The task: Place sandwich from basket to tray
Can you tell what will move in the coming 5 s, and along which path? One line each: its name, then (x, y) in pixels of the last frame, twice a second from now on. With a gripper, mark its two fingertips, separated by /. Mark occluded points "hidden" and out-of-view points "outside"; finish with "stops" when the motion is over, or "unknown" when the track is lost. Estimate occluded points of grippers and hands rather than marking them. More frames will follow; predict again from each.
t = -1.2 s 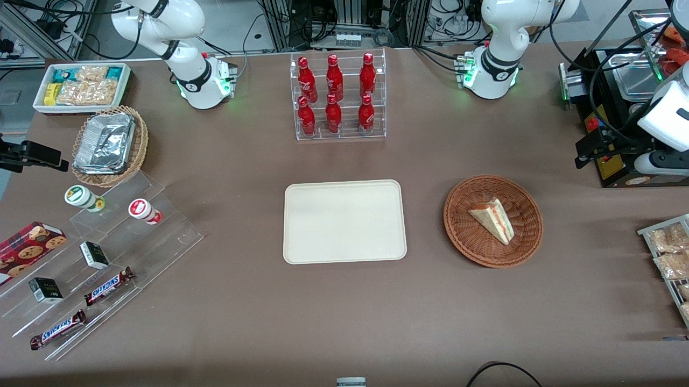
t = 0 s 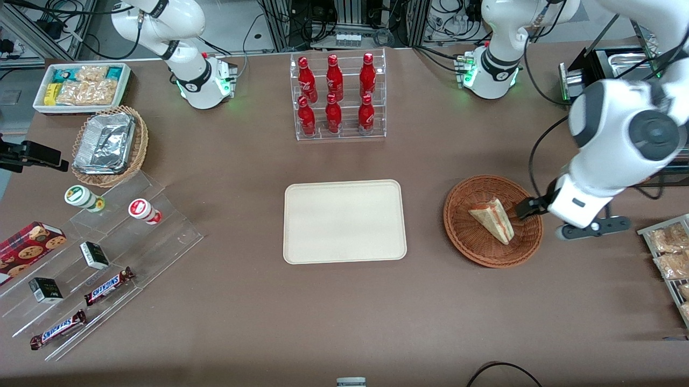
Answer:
wrapped triangular sandwich: (493, 220) (493, 220) (493, 220) (493, 220) (486, 219) (471, 215) (424, 216) (377, 220) (348, 223) stops
gripper: (521, 218)/(557, 211) (501, 221)/(527, 207) (485, 217)/(507, 202) (481, 219)/(501, 205) (488, 219)/(496, 214) (498, 200)/(503, 198) (418, 200)/(424, 199) (360, 204)/(366, 203) (343, 208)/(348, 208) (341, 212)/(348, 212) (330, 210)/(356, 212)

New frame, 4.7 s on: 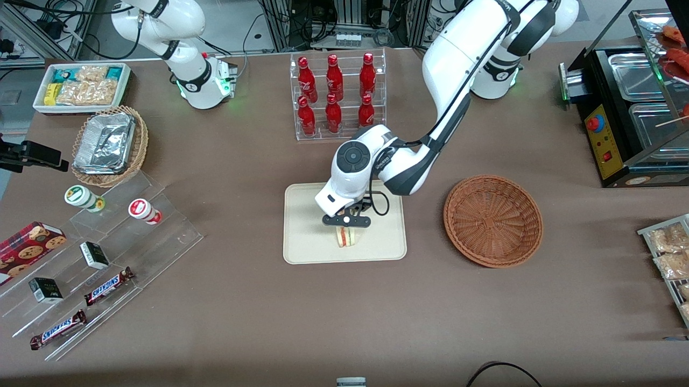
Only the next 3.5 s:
gripper: (337, 211)/(352, 212) (339, 206)/(372, 206) (424, 204)/(463, 194) (516, 202)/(558, 197) (560, 187)/(604, 187) (560, 171)/(606, 172) (572, 168)/(617, 168) (574, 167)/(620, 166)

